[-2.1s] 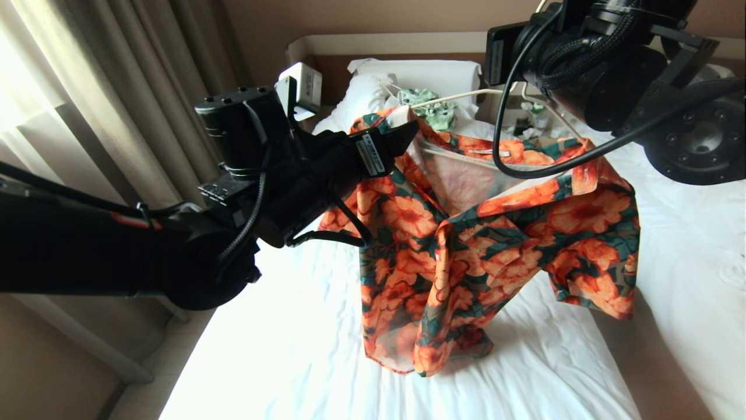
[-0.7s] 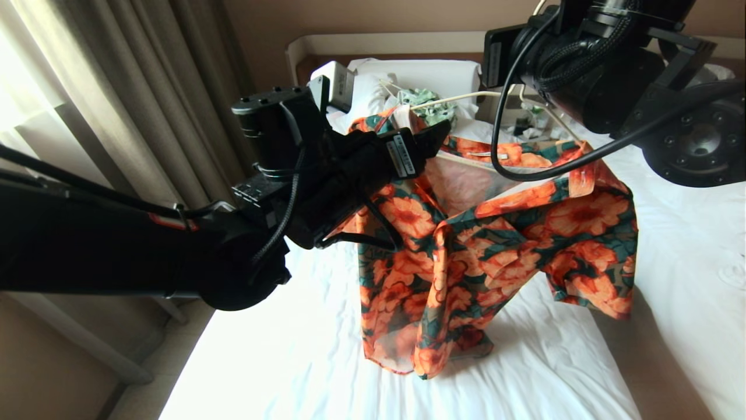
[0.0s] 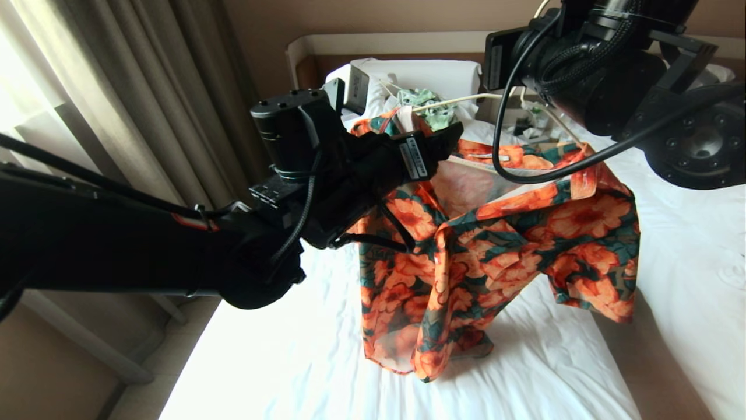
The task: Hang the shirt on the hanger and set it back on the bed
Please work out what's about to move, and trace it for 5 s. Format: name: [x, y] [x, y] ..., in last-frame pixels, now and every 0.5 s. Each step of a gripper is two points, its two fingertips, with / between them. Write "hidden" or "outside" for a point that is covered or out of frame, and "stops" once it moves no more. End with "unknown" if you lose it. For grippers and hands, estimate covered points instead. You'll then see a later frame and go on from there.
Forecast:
orange floral shirt: [479, 231] [476, 233] [477, 233] [478, 234] [481, 236] [477, 240] [479, 250] [468, 260] [480, 295] [494, 352] [494, 354]
cream wire hanger: [504, 126] [499, 128] [500, 128] [503, 130] [506, 133] [494, 143] [478, 153] [459, 162] [438, 184] [441, 218] [512, 324]
robot's left gripper: [401, 140]/[464, 130] [399, 136]/[461, 129] [412, 137]/[449, 132] [412, 132]/[413, 132] [390, 126]/[391, 126] [356, 138]/[357, 138] [340, 168]/[341, 168] [343, 200]/[344, 200] [305, 219]/[336, 222] [237, 225]/[237, 225] [140, 233]/[142, 233]
robot's right gripper: [492, 39]/[497, 38] [487, 43]/[492, 42] [487, 41]/[492, 40] [490, 44]/[494, 43] [500, 44]/[505, 43] [498, 59]/[502, 58] [485, 74]/[490, 73] [460, 90]/[464, 89] [434, 117]/[438, 116] [428, 155]/[432, 154] [444, 245]/[447, 244]

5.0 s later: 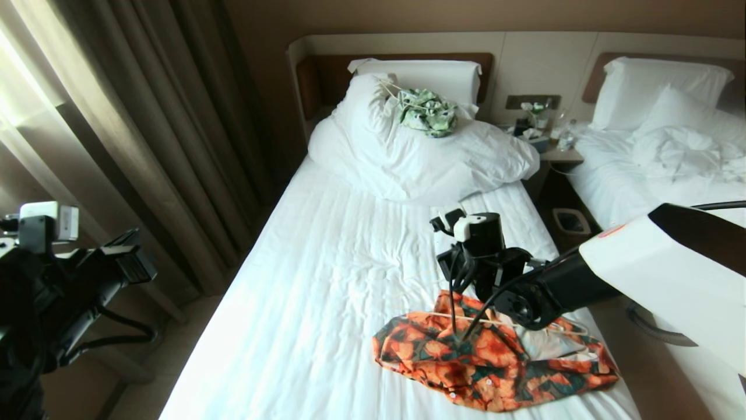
cream wire hanger: [512, 324] [517, 338] [515, 326] [519, 348] [524, 338] [538, 355] [535, 350] [523, 340] stops
robot's left gripper: [140, 233]/[142, 233] [130, 238]/[132, 238] [127, 240]/[128, 240] [119, 244]/[120, 244] [107, 244]/[109, 244] [113, 240]/[115, 240] [122, 244]/[124, 244] [126, 250]/[127, 250] [126, 251]/[127, 251] [109, 235]/[110, 235] [96, 237]/[97, 237]
robot's right gripper: [444, 245]/[447, 244] [473, 280]/[475, 278] [470, 290]/[484, 283] [476, 309]/[506, 292] [476, 331]/[514, 310] [485, 333]/[528, 320] [517, 358]/[563, 342] [511, 357]/[556, 343] [507, 342]/[554, 330] [516, 330]/[528, 328] [565, 301]/[566, 301]

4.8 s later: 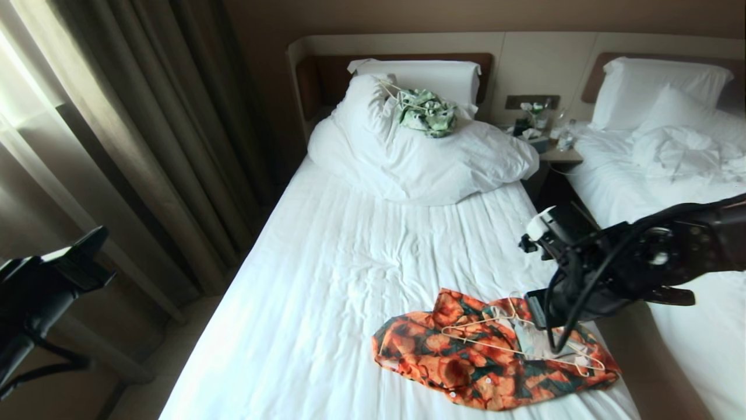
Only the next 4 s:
robot's left gripper: [105, 232]/[106, 232] [82, 251]/[84, 251] outside outside outside outside stops
robot's right gripper: [534, 319]/[535, 318] [665, 278]/[666, 278] outside outside outside outside outside stops

